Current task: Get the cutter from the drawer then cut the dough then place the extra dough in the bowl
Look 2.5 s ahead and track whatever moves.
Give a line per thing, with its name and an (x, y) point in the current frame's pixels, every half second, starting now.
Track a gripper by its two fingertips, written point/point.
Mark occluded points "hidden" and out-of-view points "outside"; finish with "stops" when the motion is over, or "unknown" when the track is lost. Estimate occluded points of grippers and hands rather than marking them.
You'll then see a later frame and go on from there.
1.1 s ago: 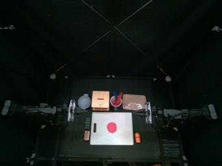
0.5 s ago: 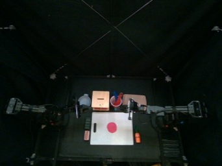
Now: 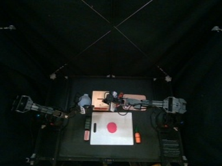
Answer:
left gripper: (94, 106)/(94, 106) (99, 111)/(99, 111) (101, 113)/(100, 111) (102, 112)/(100, 110) (102, 111)/(100, 109) (102, 110)/(100, 109)

